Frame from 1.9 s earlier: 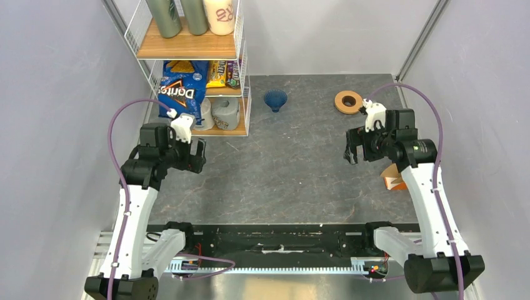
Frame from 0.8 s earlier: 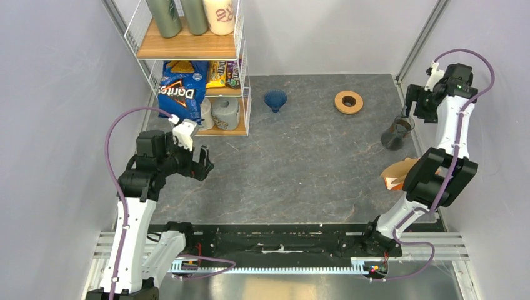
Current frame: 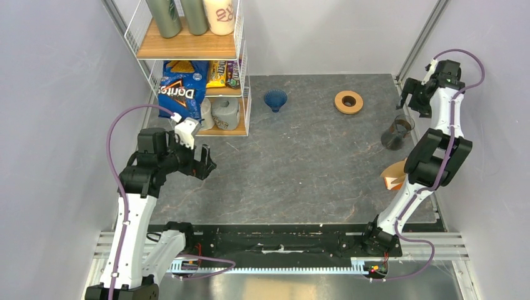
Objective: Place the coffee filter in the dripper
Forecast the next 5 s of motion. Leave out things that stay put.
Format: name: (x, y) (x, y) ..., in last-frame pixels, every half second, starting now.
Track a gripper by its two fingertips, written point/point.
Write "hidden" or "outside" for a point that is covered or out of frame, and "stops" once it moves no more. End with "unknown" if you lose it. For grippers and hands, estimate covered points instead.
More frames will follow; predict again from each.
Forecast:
glass carafe: (397, 133) (394, 134) (387, 136) (367, 138) (343, 147) (311, 160) (295, 168) (292, 170) (289, 169) (281, 166) (270, 160)
robot's left gripper: (194, 155)/(215, 164) (195, 155)/(215, 164) (195, 155)/(215, 164) (195, 154)/(215, 165) (195, 154)/(215, 165) (196, 155)/(216, 165) (199, 157)/(219, 167) (203, 159)/(221, 171) (207, 161)/(223, 174) stops
robot's right gripper: (398, 108)/(419, 115) (392, 114)/(413, 121) (383, 123)/(402, 130) (362, 128)/(381, 132) (339, 139)/(358, 140) (303, 157)/(320, 152) (288, 172)/(301, 162) (314, 155)/(324, 146) (311, 169)/(323, 157) (290, 172)/(304, 158) (275, 168)/(290, 156)

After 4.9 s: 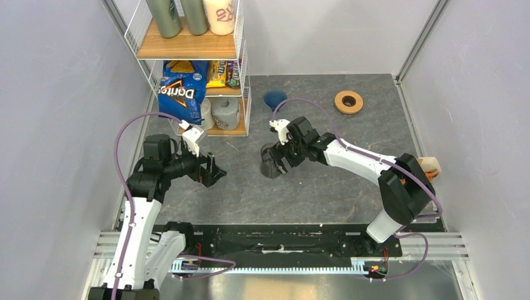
wooden ring holder: (349, 102) (349, 102) (349, 102) (349, 102) (349, 102) (349, 102) (349, 102) (349, 102) (349, 102) (345, 101) (337, 101)
robot's right gripper: (277, 169)/(291, 157) (270, 171)/(283, 156) (265, 137)/(276, 127) (255, 141)/(266, 140) (262, 154)/(273, 155) (295, 124)/(309, 125) (348, 109)/(361, 121) (352, 108)/(360, 121) (357, 106)/(360, 112) (358, 103)/(358, 103) (353, 100)/(353, 100)

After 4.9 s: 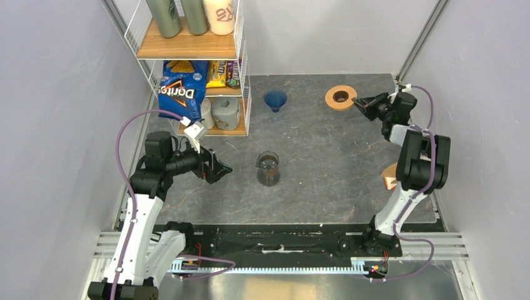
wooden ring holder: (340, 98) (307, 127) (275, 154) (266, 156) stops
robot's right gripper: (354, 102)/(354, 102) (331, 113)/(331, 113) (289, 149)/(289, 149) (279, 148)/(279, 148) stops

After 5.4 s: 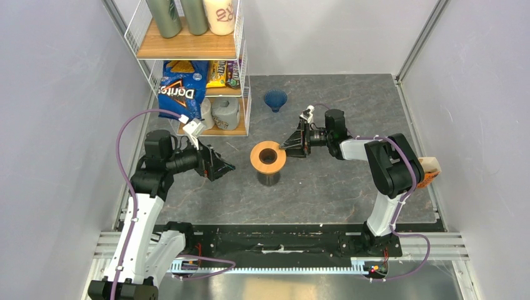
blue cone dripper: (275, 100) (275, 100) (275, 100) (275, 100) (276, 100) (279, 101) (296, 93) (300, 109) (285, 129) (273, 138) (269, 142)
robot's left gripper: (221, 156)/(234, 166) (221, 157)/(234, 167) (221, 155)/(234, 165) (220, 155)/(234, 164) (220, 156)/(234, 164) (220, 157)/(233, 166) (211, 151)/(228, 161) (201, 135)/(220, 146) (222, 133)/(239, 143) (229, 138)/(246, 147) (229, 141)/(246, 149)
robot's right gripper: (280, 148)/(282, 154) (299, 127)/(304, 133) (302, 105)/(312, 111) (290, 98)/(301, 102) (285, 100)/(293, 102) (288, 103)/(288, 103) (310, 89)/(310, 89) (313, 109)/(313, 109) (287, 133)/(287, 133) (283, 136)/(283, 136) (280, 138)/(280, 138)

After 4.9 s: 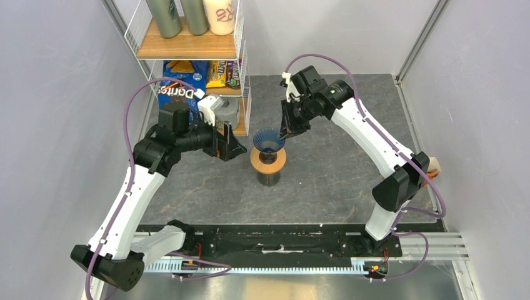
robot's left gripper: (229, 141)/(246, 149) (228, 141)/(245, 149) (228, 142)/(245, 150) (229, 143)/(246, 151) (234, 144)/(248, 150) (244, 145)/(254, 149) (252, 148)/(261, 152) (255, 149)/(259, 150) (257, 148)/(259, 149) stops
robot's right gripper: (280, 138)/(280, 138) (279, 142)/(279, 142) (278, 143)/(278, 143) (273, 143)/(282, 142) (277, 145)/(282, 145) (280, 148)/(282, 148) stops

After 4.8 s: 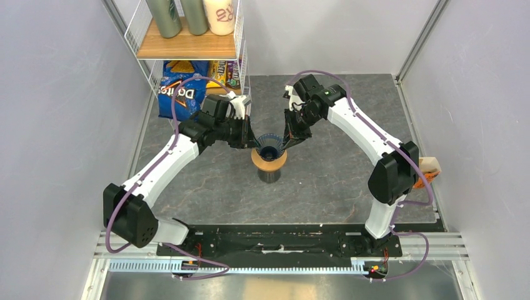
robot's left gripper: (259, 146)/(260, 146) (258, 147)/(259, 147) (258, 147)/(259, 147) (258, 147)/(259, 147) (258, 149)/(262, 150) (254, 148)/(264, 150) (241, 133)/(258, 140) (232, 146)/(248, 160) (244, 168)/(250, 186) (242, 171)/(246, 191) (240, 172)/(244, 191)
robot's right gripper: (282, 148)/(282, 148) (281, 148)/(281, 148) (281, 148)/(281, 148) (281, 149)/(281, 149) (276, 149)/(280, 150) (272, 146)/(285, 146) (296, 122)/(314, 123) (342, 158)/(359, 139) (375, 167)/(380, 146) (387, 169)/(387, 154) (395, 164)/(394, 151)

